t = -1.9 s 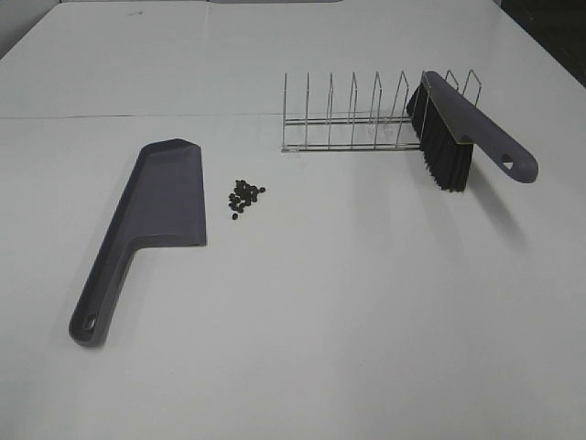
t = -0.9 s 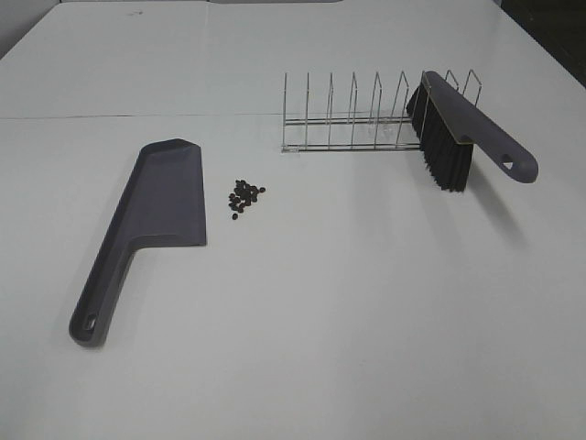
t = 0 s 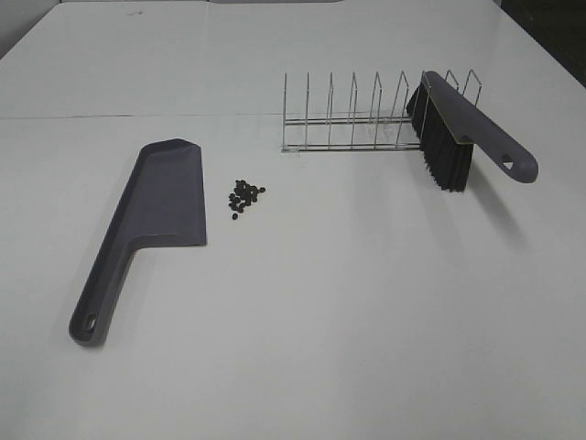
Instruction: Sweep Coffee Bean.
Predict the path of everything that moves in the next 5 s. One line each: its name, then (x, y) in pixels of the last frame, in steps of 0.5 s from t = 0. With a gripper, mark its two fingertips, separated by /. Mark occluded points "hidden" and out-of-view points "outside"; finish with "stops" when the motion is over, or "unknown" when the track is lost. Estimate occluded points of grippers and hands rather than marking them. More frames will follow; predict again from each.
left gripper: outside outside outside outside outside outside outside outside (22, 233)/(94, 226) (60, 266)/(126, 264) (72, 275)/(126, 275)

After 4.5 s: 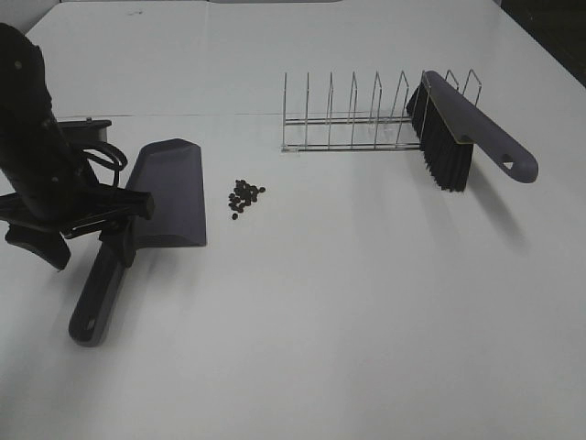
dark gray dustpan: (146, 227) (146, 228) (146, 228) (140, 194) (136, 185) (136, 186) (136, 188) (136, 191) (137, 193) (138, 194) (138, 199)
gray hand brush with black bristles: (462, 133) (462, 133) (462, 133) (462, 133) (462, 133) (462, 133) (462, 133) (462, 133) (462, 133) (463, 132) (469, 121)
left gripper: (62, 269)/(128, 267) (73, 275)/(126, 275) (83, 282)/(123, 284) (78, 250)/(117, 251) (75, 241)/(114, 243) stops
right gripper: outside outside outside outside outside outside outside (443, 37)/(495, 34) (436, 67)/(483, 63) (433, 111)/(475, 107) (442, 116)/(474, 109)

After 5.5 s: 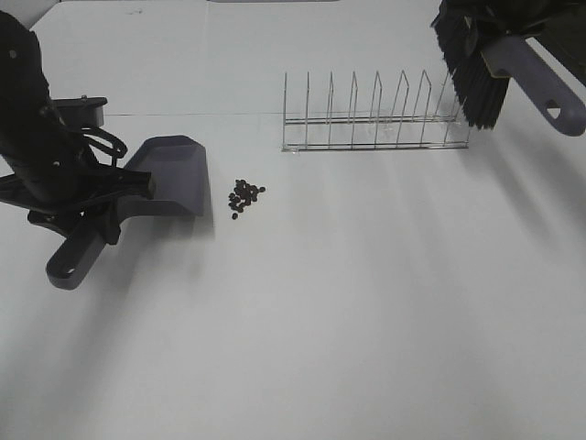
dark gray dustpan: (137, 199) (138, 204) (157, 239) stops
gray hand brush with black bristles: (497, 62) (492, 56) (434, 110) (365, 196) (289, 220) (237, 201) (284, 116) (379, 55) (455, 109) (499, 153) (485, 167)
pile of coffee beans: (244, 196) (244, 196) (244, 196) (244, 196) (224, 204) (164, 228) stops
left gripper: (74, 241)/(114, 244) (74, 247)/(114, 251) (95, 292)/(133, 297) (97, 299)/(133, 304) stops
right gripper: (469, 55)/(500, 48) (458, 49)/(491, 38) (391, 111)/(426, 99) (332, 195)/(362, 185) (258, 217)/(288, 206) (204, 193)/(238, 182) (245, 107)/(280, 96) (341, 40)/(375, 29) (419, 102)/(453, 92) (465, 151)/(498, 141) (452, 163)/(484, 154)

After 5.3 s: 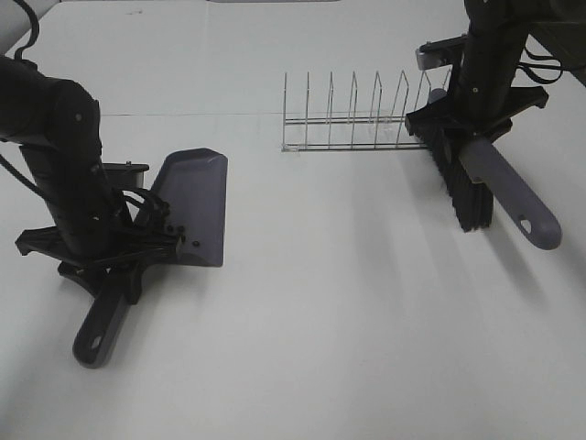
dark gray dustpan: (159, 243) (159, 243) (159, 243) (159, 243) (160, 243) (160, 243) (161, 242) (180, 234) (195, 230) stops
gray hand brush with black bristles: (482, 167) (495, 175) (487, 158) (475, 144) (464, 133) stops
pile of coffee beans: (164, 230) (164, 230) (164, 230) (164, 230) (165, 230) (165, 230) (166, 230) (183, 221) (197, 218) stops
left gripper: (98, 299)/(134, 304) (98, 299)/(134, 304) (98, 299)/(134, 304) (98, 299)/(134, 304) (98, 299)/(135, 304) (98, 299)/(135, 304) (100, 298)/(136, 303) (120, 291)/(156, 295) (131, 287)/(179, 288) (125, 288)/(189, 287) outside
right gripper: (451, 162)/(483, 153) (462, 173)/(493, 163) (457, 151)/(489, 142) (449, 134)/(481, 128) (440, 126)/(472, 120) (437, 119)/(481, 115) (445, 102)/(506, 97) (452, 80)/(519, 77) (453, 70)/(523, 69) (456, 65)/(526, 64) outside

